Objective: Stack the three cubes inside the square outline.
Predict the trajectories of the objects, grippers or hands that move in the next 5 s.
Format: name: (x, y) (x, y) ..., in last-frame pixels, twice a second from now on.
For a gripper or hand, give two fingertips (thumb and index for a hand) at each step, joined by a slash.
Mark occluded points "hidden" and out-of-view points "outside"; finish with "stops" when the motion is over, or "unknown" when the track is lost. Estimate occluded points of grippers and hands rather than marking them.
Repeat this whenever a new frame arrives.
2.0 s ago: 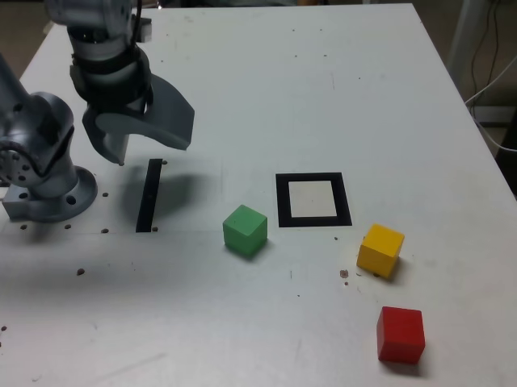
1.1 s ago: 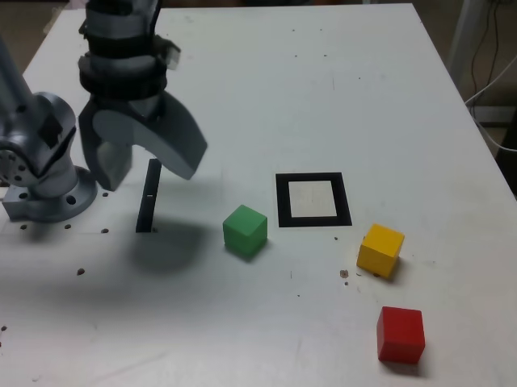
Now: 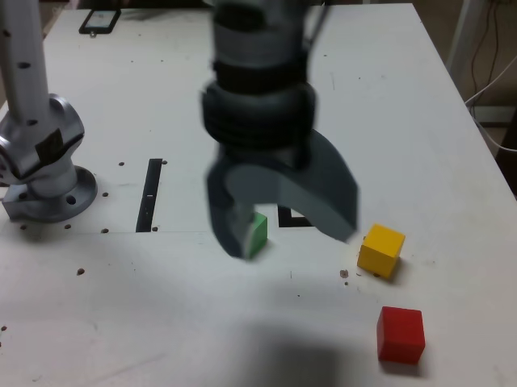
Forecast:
red cube: (401, 335) (401, 335) (401, 335) (401, 335) (401, 335) (392, 320) (349, 247) (307, 173) (302, 148) (306, 146) (304, 182)
human hand: outside (128, 10)/(124, 25) outside (53, 11)/(40, 22) (19, 58)/(11, 73) outside outside outside outside outside outside
gripper: (346, 253)/(248, 238) (392, 310)/(296, 293) (425, 345)/(330, 325) (437, 347)/(351, 331) (435, 353)/(365, 341) (407, 348)/(371, 342) (390, 330)/(362, 326) (319, 196)/(294, 192) (317, 135)/(294, 134) (316, 166)/(293, 164) (313, 195)/(287, 193)

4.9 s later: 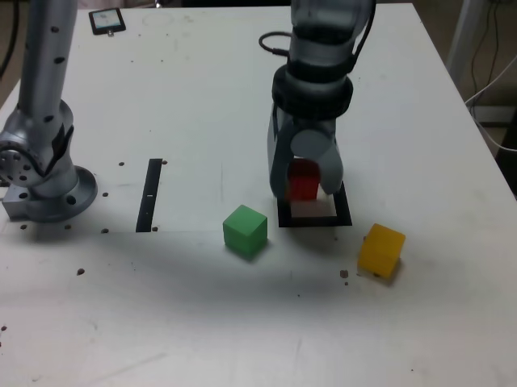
red cube: (303, 180) (309, 190) (315, 189) stops
yellow cube: (380, 251) (380, 251) (380, 251) (380, 251) (380, 251) (380, 251) (380, 251) (380, 251) (370, 223) (345, 155) (322, 126)
gripper: (312, 191)/(289, 189) (329, 201)/(295, 199) (358, 198)/(296, 195) (374, 172)/(298, 174) (425, 213)/(342, 198) (439, 257)/(362, 226) (421, 273)/(359, 243) (388, 264)/(367, 254) (381, 258)/(364, 250) (365, 171)/(348, 167) (322, 127)/(306, 127)

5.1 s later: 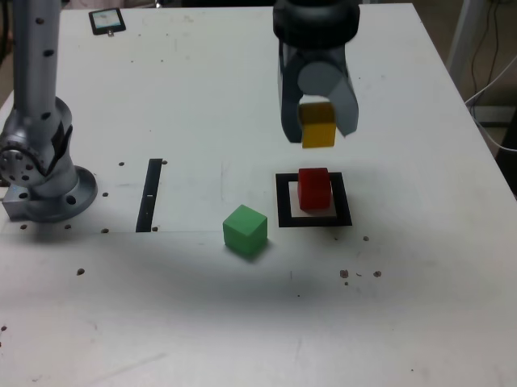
yellow cube: (317, 125) (318, 143) (316, 154) (315, 162) (314, 163) (315, 167) stops
gripper: (322, 135)/(306, 135) (321, 153)/(306, 152) (320, 162)/(304, 162) (318, 171)/(301, 170) (338, 173)/(299, 171) (362, 175)/(298, 170) (369, 172)/(296, 166) (337, 169)/(260, 160) (284, 206)/(209, 177) (251, 238)/(193, 192) (273, 274)/(220, 224)

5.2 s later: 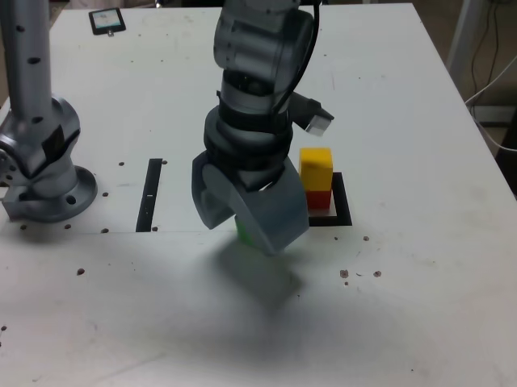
green cube: (257, 226) (308, 235) hidden hidden (308, 235) (306, 235) (296, 227) (287, 175) (289, 128) (303, 127) (318, 142)
gripper: (280, 271)/(227, 222) (278, 270)/(226, 222) (304, 282)/(248, 238) (326, 274)/(268, 238) (327, 262)/(283, 238) (303, 245)/(288, 238) (288, 237)/(284, 235) (280, 195)/(273, 194) (291, 121)/(284, 121) (302, 149)/(296, 148) (312, 151)/(305, 150)

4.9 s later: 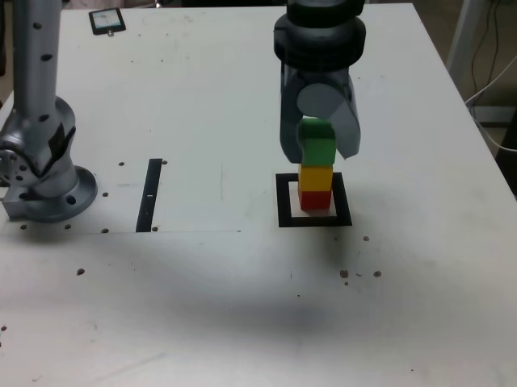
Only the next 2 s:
gripper: (314, 151)/(307, 151) (322, 153)/(305, 153) (368, 161)/(293, 155) (369, 155)/(291, 148) (324, 110)/(241, 105)

